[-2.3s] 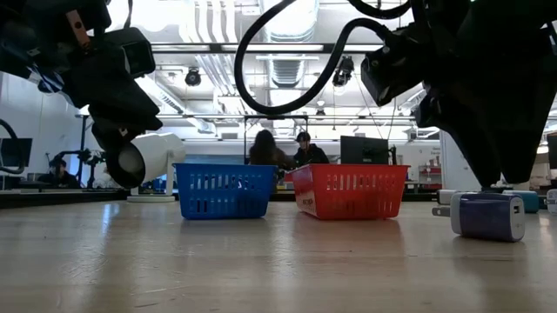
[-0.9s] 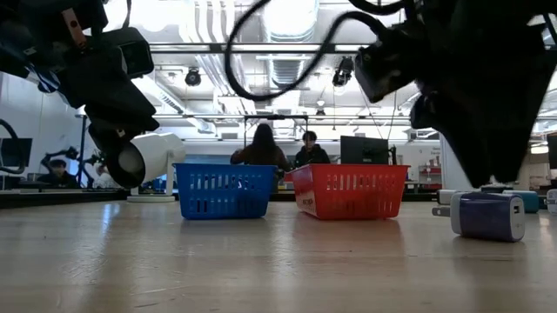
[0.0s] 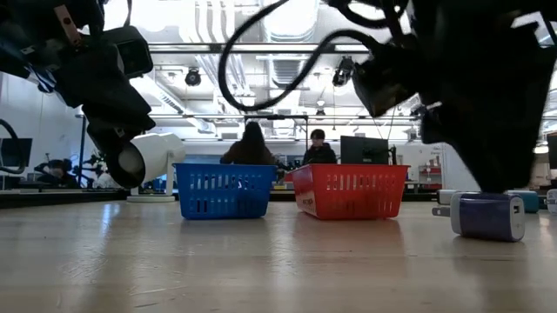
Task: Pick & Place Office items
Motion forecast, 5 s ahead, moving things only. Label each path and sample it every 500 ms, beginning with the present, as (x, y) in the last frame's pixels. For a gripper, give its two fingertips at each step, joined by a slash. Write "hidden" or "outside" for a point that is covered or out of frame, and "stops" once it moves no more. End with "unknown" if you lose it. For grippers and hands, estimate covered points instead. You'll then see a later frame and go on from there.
purple and white USB charger: (486, 217) (486, 217) (486, 217) (486, 217) (485, 217) (482, 215) (452, 188) (355, 76) (344, 120) (327, 106) (326, 129)
robot's left gripper: (151, 127)/(146, 114) (150, 126)/(144, 113) (147, 126)/(141, 112) (145, 127)/(140, 114) (144, 128)/(139, 114) (144, 128)/(139, 115) (146, 129)/(140, 116) (175, 106)/(169, 96) (185, 87)/(177, 80) (189, 95)/(184, 91) (189, 103)/(185, 97)
robot's right gripper: (517, 185)/(499, 196) (542, 195)/(515, 209) (481, 191)/(469, 210) (525, 263)/(506, 264) (515, 249)/(497, 251) (520, 255)/(508, 253) (452, 209)/(442, 206) (353, 90)/(351, 93) (333, 127)/(337, 126) (314, 114)/(321, 116) (313, 127)/(319, 133)

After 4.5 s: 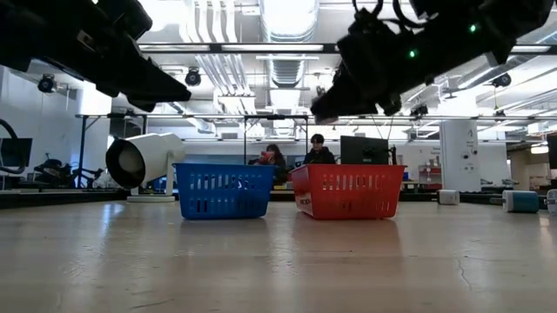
purple and white USB charger: (327, 106) (326, 129) (346, 154) (354, 170) (350, 176) stops
robot's left gripper: (189, 95)/(184, 91) (189, 103)/(185, 97) (191, 104)/(187, 98) (189, 107)/(185, 102) (190, 104)/(187, 98) (192, 97)/(188, 91) (180, 87)/(178, 83) (181, 93)/(184, 90) (181, 107)/(185, 104) (195, 92)/(200, 88) (205, 77)/(209, 68)
robot's right gripper: (314, 114)/(321, 116) (313, 127)/(319, 133) (335, 164)/(342, 167) (339, 185)/(346, 183) (337, 170)/(349, 168) (369, 107)/(376, 110) (396, 82)/(397, 91) (358, 87)/(364, 95) (362, 102)/(373, 104) (346, 96)/(357, 107) outside/(315, 20)

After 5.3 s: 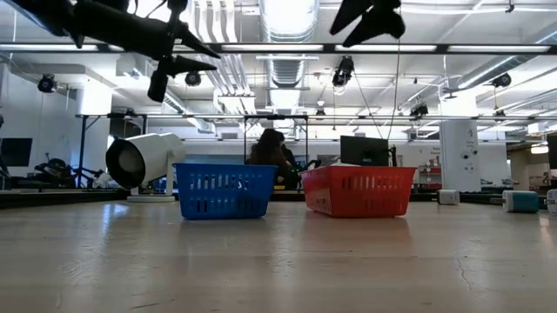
robot's left gripper: (217, 67)/(220, 57) (220, 55)/(223, 46) (212, 90)/(217, 81) (221, 104)/(229, 98) (211, 132)/(229, 122) (197, 150)/(220, 143) (203, 174)/(226, 170) (206, 182)/(228, 180) (192, 199)/(214, 197) (201, 201)/(225, 197) (199, 210)/(220, 208)
robot's right gripper: (330, 34)/(341, 47) (323, 21)/(335, 30) (299, 54)/(313, 65) (323, 58)/(334, 69) (329, 44)/(338, 57) stops

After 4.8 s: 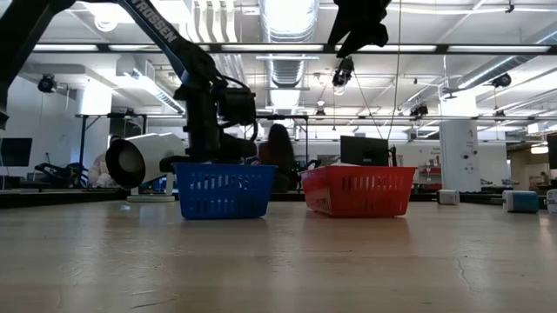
teal rectangular block: hidden hidden hidden (236, 117) (231, 80) (226, 73) hidden hidden hidden hidden hidden
robot's left gripper: (199, 207)/(223, 204) (211, 205)/(222, 203) (222, 187)/(233, 184) (228, 124)/(238, 118) (220, 90)/(231, 78) (213, 83)/(224, 69) (204, 89)/(229, 54) (210, 102)/(231, 79) (205, 115)/(219, 107) (199, 124)/(212, 119) (195, 129)/(208, 124)
robot's right gripper: (330, 45)/(338, 58) (330, 45)/(338, 58) (330, 45)/(338, 58) (330, 46)/(338, 58) (330, 45)/(338, 58) (332, 47)/(340, 59) (333, 47)/(341, 60) (376, 53)/(380, 68) (418, 78)/(424, 85) (482, 120)/(487, 125) (509, 97)/(518, 107)

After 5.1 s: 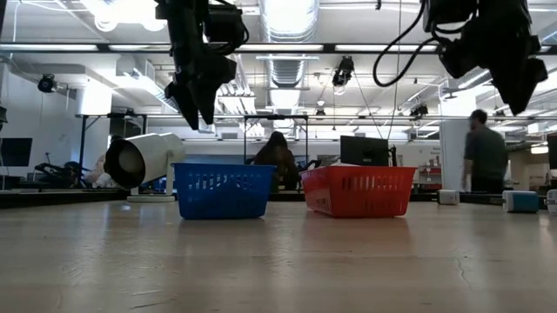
teal and white USB charger: (520, 202) (520, 202) (520, 202) (520, 202) (520, 202) (520, 202) (520, 202) (520, 202) (520, 202) (515, 202) (513, 184)
robot's left gripper: (195, 129)/(208, 124) (195, 129)/(208, 124) (193, 129)/(206, 124) (190, 129)/(203, 124) (186, 129)/(200, 124) (183, 129)/(196, 125) (182, 129)/(195, 125) (176, 129)/(189, 125) stops
robot's right gripper: (511, 100)/(520, 111) (530, 127)/(548, 143) (520, 142)/(526, 152) (527, 173)/(526, 177) (535, 189)/(533, 188) (545, 199)/(542, 195) (516, 202)/(519, 200) (498, 203)/(502, 201) (529, 210)/(530, 208) (529, 210)/(530, 209) (526, 193)/(527, 192)

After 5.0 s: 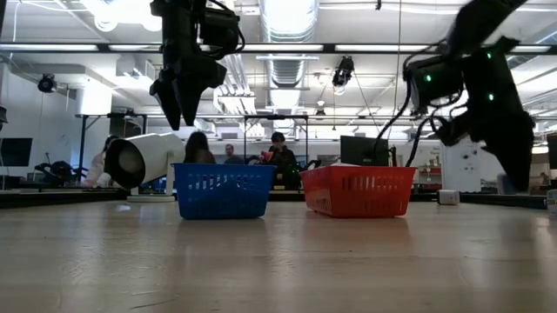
teal and white USB charger: (513, 184) (409, 88) (339, 51) (344, 73) (357, 86) (355, 121) (346, 165) hidden hidden hidden hidden
robot's right gripper: (526, 193)/(527, 192) (392, 75)/(396, 80) (333, 54)/(334, 63) (346, 73)/(346, 82) (364, 85)/(364, 93) (357, 118)/(358, 126) (348, 102)/(351, 122) (348, 107)/(357, 119) (398, 118)/(406, 121) (424, 142)/(434, 141) (438, 158)/(448, 159)

